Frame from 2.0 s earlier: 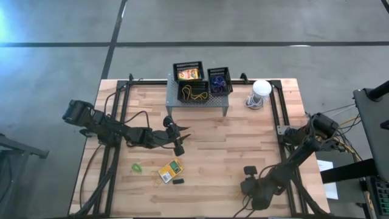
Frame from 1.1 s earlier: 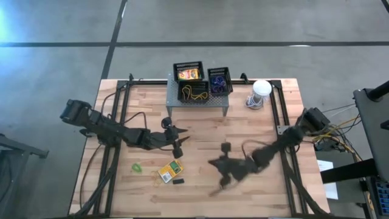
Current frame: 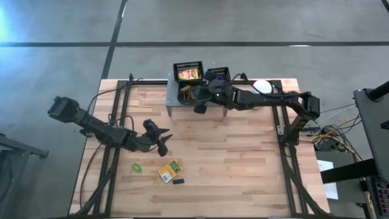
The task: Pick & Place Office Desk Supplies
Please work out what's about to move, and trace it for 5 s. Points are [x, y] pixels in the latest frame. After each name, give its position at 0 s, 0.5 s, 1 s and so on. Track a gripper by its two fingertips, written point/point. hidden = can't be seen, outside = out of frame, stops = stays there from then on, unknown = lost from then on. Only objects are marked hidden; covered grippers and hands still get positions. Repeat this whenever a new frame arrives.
yellow rubber band: [189, 136] [189, 136] [189, 136] [189, 136] [189, 136] [189, 136] [189, 136] [189, 134] [192, 127] [194, 120] [194, 109]
robot's left gripper: [170, 130]/[173, 135] [169, 130]/[172, 135] [169, 129]/[172, 133] [168, 127]/[171, 132] [169, 129]/[172, 134] [177, 138]/[178, 144] [188, 137]/[189, 142] [189, 140]/[189, 142] [188, 141]/[188, 141] [194, 120]/[194, 120] [192, 83]/[192, 83]
robot's right gripper: [191, 88]/[191, 88] [194, 88]/[194, 88] [196, 91]/[198, 86] [207, 120]/[209, 114] [216, 144]/[217, 140] [208, 147]/[209, 144] [197, 155]/[197, 152] stops

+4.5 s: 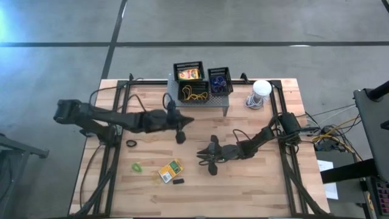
yellow rubber band: [194, 120] [194, 109] [194, 98] [194, 90] [191, 94] stops
robot's left gripper: [194, 120]/[194, 120] [192, 83]/[192, 83] [192, 79]/[192, 79] [193, 84]/[193, 84] [192, 83]/[195, 88] [178, 128]/[179, 134] [148, 144]/[150, 148] [136, 138]/[141, 140] [134, 140]/[139, 143] [131, 143]/[136, 146] [138, 143]/[142, 146]

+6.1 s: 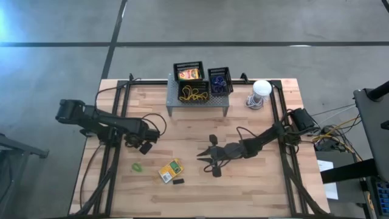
black hair tie: [130, 144] [131, 142] hidden [185, 147] [184, 151] [185, 152] [187, 151] [188, 149] [188, 147] [188, 143] [188, 141]
robot's left gripper: [133, 141]/[136, 143] [134, 143]/[137, 146] [143, 143]/[144, 144] [181, 152]/[181, 152] [185, 155]/[185, 155] [184, 157]/[184, 157] [185, 152]/[185, 153] [186, 148]/[186, 149] [186, 144]/[186, 145] stops
robot's right gripper: [197, 159]/[197, 156] [197, 159]/[197, 156] [198, 161]/[198, 159] [196, 156]/[196, 153] [189, 148]/[189, 140] [185, 147]/[184, 138] [185, 151]/[184, 143] [188, 150]/[187, 143] [190, 151]/[189, 143] [188, 148]/[187, 138] [187, 143]/[187, 139]

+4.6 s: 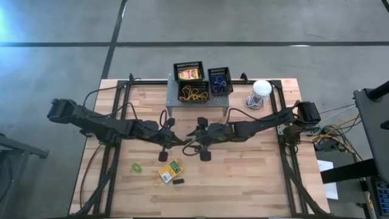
black hair tie: [188, 142] [188, 141] [193, 127] [215, 93] [216, 85] stops
robot's left gripper: [185, 144]/[185, 144] [186, 143]/[186, 144] [182, 137]/[181, 145] [181, 136]/[180, 143] [182, 137]/[181, 144] [182, 137]/[181, 144] [182, 137]/[181, 144] [172, 142]/[172, 148] [171, 151]/[170, 157] [174, 155]/[174, 161] [179, 164]/[177, 169]
robot's right gripper: [187, 146]/[187, 137] [186, 142]/[186, 140] [196, 131]/[196, 130] [220, 84]/[220, 83] [220, 80]/[220, 80] [215, 82]/[218, 78] [215, 90]/[219, 84] [206, 138]/[206, 132] [200, 142]/[200, 137] [197, 138]/[198, 133] [197, 137]/[198, 133]

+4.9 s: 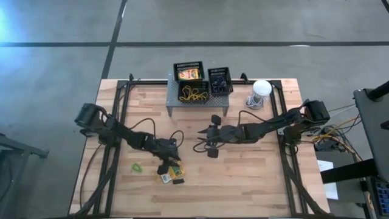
yellow crayon box: [172, 173] [171, 173] [173, 166] [175, 158] [178, 151] [182, 144] [187, 138] [188, 133] [190, 113] [192, 73] [191, 72]
robot's left gripper: [180, 163]/[178, 168] [178, 164]/[178, 164] [179, 144]/[179, 144] [179, 143]/[179, 144] [177, 139]/[177, 144] [184, 136]/[184, 144] [185, 130]/[186, 138] [186, 137]/[186, 138] [186, 112]/[186, 113] [186, 67]/[187, 69] [183, 68]/[184, 70]
robot's right gripper: [197, 137]/[198, 133] [197, 137]/[198, 133] [193, 144]/[194, 137] [180, 152]/[180, 146] [184, 149]/[184, 148] [191, 138]/[191, 137] [192, 137]/[192, 136] [193, 137]/[194, 136] [211, 136]/[212, 131] [208, 138]/[208, 134] [208, 138]/[208, 135]

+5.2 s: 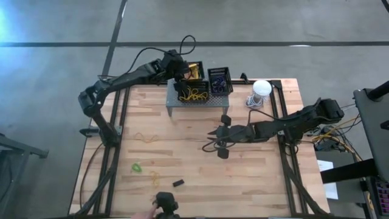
green hair tie: [137, 168] [137, 168] [137, 168] [137, 168] [137, 168] hidden hidden hidden [172, 142] [176, 124] [177, 125]
robot's left gripper: [183, 67]/[184, 70] [185, 69]/[186, 74] [186, 68]/[187, 74] [179, 70]/[181, 79] [164, 131]/[164, 139] [135, 161]/[137, 167] [134, 162]/[136, 168] [149, 157]/[149, 158] [174, 136]/[174, 137] [176, 119]/[176, 119] [177, 120]/[177, 120]
robot's right gripper: [207, 138]/[208, 135] [207, 138]/[208, 135] [207, 137]/[208, 135] [207, 137]/[207, 135] [197, 141]/[197, 138] [196, 140]/[196, 138] [200, 138]/[200, 136] [201, 139]/[201, 136] [200, 140]/[200, 138] [185, 135]/[187, 128] [176, 130]/[178, 124]

